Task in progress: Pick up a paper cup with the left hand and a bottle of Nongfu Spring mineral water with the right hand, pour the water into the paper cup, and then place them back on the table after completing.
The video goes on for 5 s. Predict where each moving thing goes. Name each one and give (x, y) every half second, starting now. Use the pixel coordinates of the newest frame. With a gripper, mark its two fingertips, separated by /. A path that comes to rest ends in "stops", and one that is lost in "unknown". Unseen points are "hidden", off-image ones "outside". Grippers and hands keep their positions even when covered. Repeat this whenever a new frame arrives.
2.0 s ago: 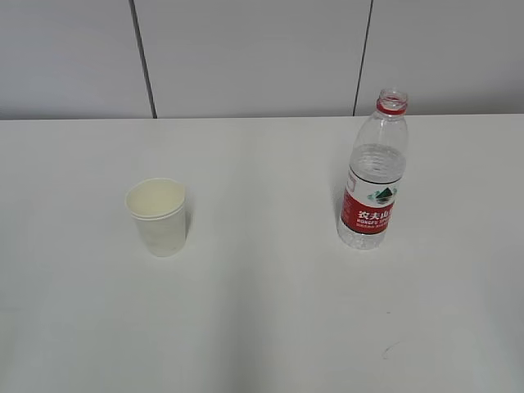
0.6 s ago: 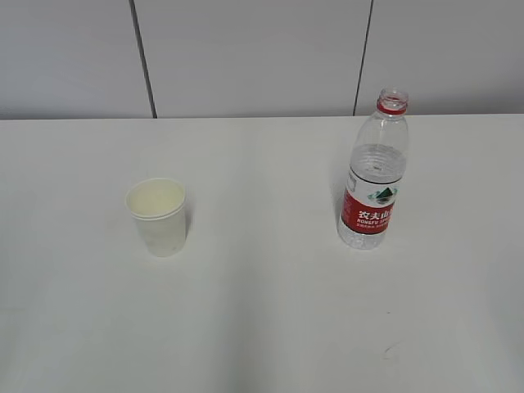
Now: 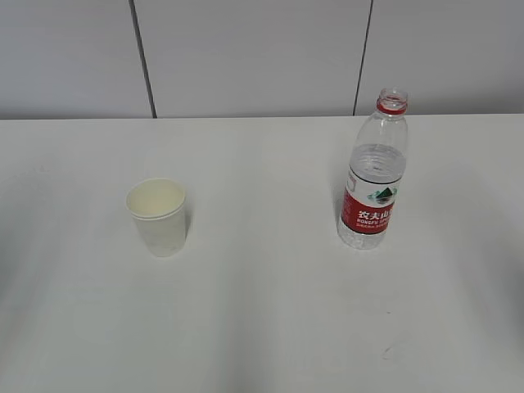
robot's left gripper: outside outside outside/(21, 198) (55, 260)/(72, 264) (86, 241)/(116, 253) (130, 230)/(165, 245) (155, 216)/(187, 227) (159, 216)/(185, 226) (162, 216)/(183, 225) stops
robot's right gripper: outside outside outside (515, 177)/outside (512, 158)/outside (515, 152)/outside (516, 148)/outside (510, 155)/outside (455, 181)/(501, 167) (412, 234)/(450, 218) (390, 225)/(434, 209)

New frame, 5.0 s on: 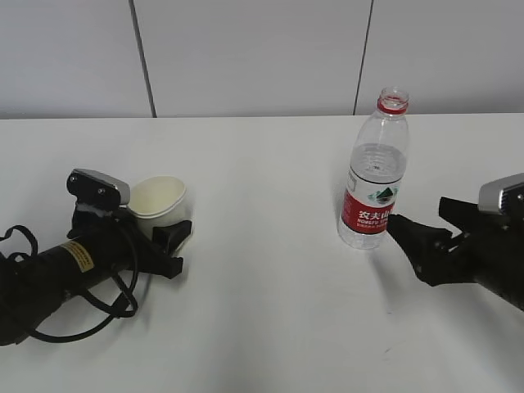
white paper cup: (161, 214) (161, 214) (161, 214) (161, 214) (163, 216) (176, 221) (202, 219) (244, 206) (257, 205) (258, 206) (261, 208)
clear water bottle with red label: (373, 174) (373, 173) (371, 170) (368, 167) (367, 165) (368, 163) (365, 162) (356, 156) (343, 142) stops
robot's left gripper: (165, 217)/(186, 226) (165, 217)/(186, 226) (165, 218)/(186, 226) (165, 218)/(186, 226) (165, 218)/(186, 226) (180, 225)/(199, 237) (209, 219)/(226, 231) (255, 209)/(271, 224) (268, 208)/(284, 224) (268, 208)/(284, 224) (275, 212)/(291, 229)
robot's right gripper: (392, 226)/(436, 210) (373, 202)/(414, 192) (348, 194)/(384, 185) (343, 195)/(378, 185) (341, 181)/(375, 172) (348, 179)/(369, 173) (348, 181)/(368, 172) (341, 176)/(359, 162) (332, 162)/(348, 143) (333, 163)/(343, 138) (334, 156)/(343, 129)

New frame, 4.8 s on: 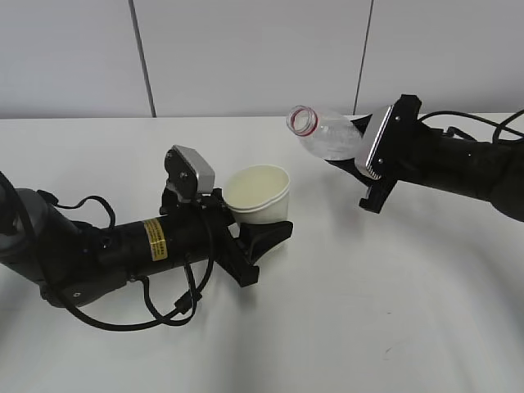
white paper cup: (259, 206) (265, 210) (280, 208) (281, 211) stops
clear water bottle with red label: (343, 140) (345, 139) (345, 138) (346, 141) (346, 140) (346, 136) (345, 131) (345, 130) stops
robot's left gripper: (270, 209)/(286, 225) (277, 213)/(293, 230) (291, 211)/(308, 229) (290, 214)/(306, 232) stops
robot's right gripper: (333, 158)/(342, 131) (335, 155)/(342, 128) (338, 153)/(344, 125) (340, 151)/(344, 123) (343, 148)/(346, 120) (343, 146)/(345, 119) (344, 138)/(346, 111) (345, 137)/(346, 110) (347, 135)/(348, 108) stops

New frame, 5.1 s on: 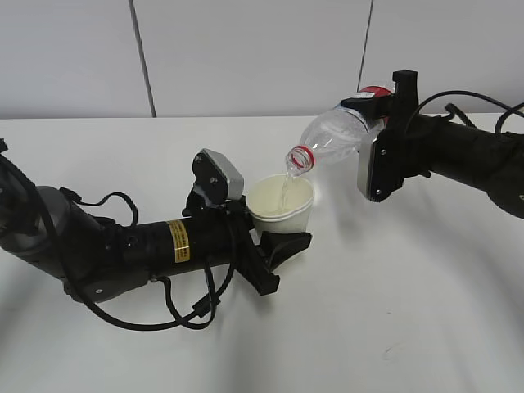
white paper cup: (280, 215) (280, 215) (280, 216) (280, 216) (278, 214) (276, 210) (274, 208) (261, 199) (225, 182) (191, 172) (171, 171)
clear water bottle with red label: (346, 126) (346, 125) (346, 124) (346, 124) (346, 126) (352, 127) (361, 121) (368, 111) stops
robot's left gripper: (288, 218)/(305, 236) (288, 219)/(305, 236) (288, 219)/(305, 237) (288, 220)/(304, 238) (285, 216)/(302, 233) (284, 215)/(301, 231) (282, 211)/(299, 227) (274, 207)/(292, 220) (232, 186)/(250, 196) (186, 176)/(205, 183) (156, 164)/(177, 170)
robot's right gripper: (348, 133)/(349, 107) (348, 132)/(349, 105) (348, 131)/(349, 105) (348, 131)/(349, 105) (346, 132)/(349, 106) (351, 133)/(357, 106) (354, 136)/(369, 112) (353, 128)/(374, 117) (353, 127)/(373, 119) (353, 127)/(373, 119) (351, 122)/(372, 114)

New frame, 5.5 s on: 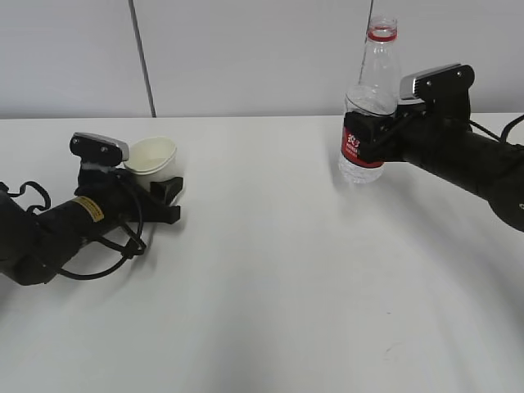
clear water bottle with red label: (370, 105) (370, 105) (370, 105) (370, 105) (370, 109) (370, 133) (372, 136) (371, 137) stops
robot's left gripper: (158, 176)/(178, 182) (159, 178)/(179, 183) (156, 177)/(182, 184) (150, 181)/(179, 188) (129, 197)/(160, 204) (124, 209)/(156, 217) (122, 204)/(154, 212) (117, 217)/(149, 225) (113, 205)/(146, 213) (117, 207)/(149, 217) (104, 176)/(137, 186)
robot's right gripper: (351, 122)/(372, 114) (351, 122)/(372, 113) (351, 122)/(372, 114) (351, 122)/(372, 114) (350, 129)/(371, 121) (352, 148)/(372, 142) (354, 150)/(375, 145) (345, 152)/(380, 143) (347, 161)/(382, 153) (357, 179)/(393, 171) (378, 159)/(417, 149)

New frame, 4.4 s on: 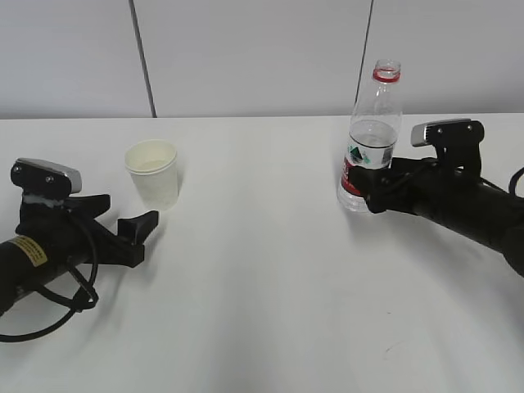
robot's left gripper: (117, 205)/(150, 214) (107, 188)/(140, 197) (88, 168)/(123, 175) (59, 131)/(98, 134) (21, 141)/(60, 138) outside/(14, 172) outside outside stops
robot's right gripper: (354, 178)/(390, 170) (373, 168)/(411, 159) (408, 128)/(452, 118) (451, 99)/(500, 92) (509, 122)/outside outside outside outside outside stops

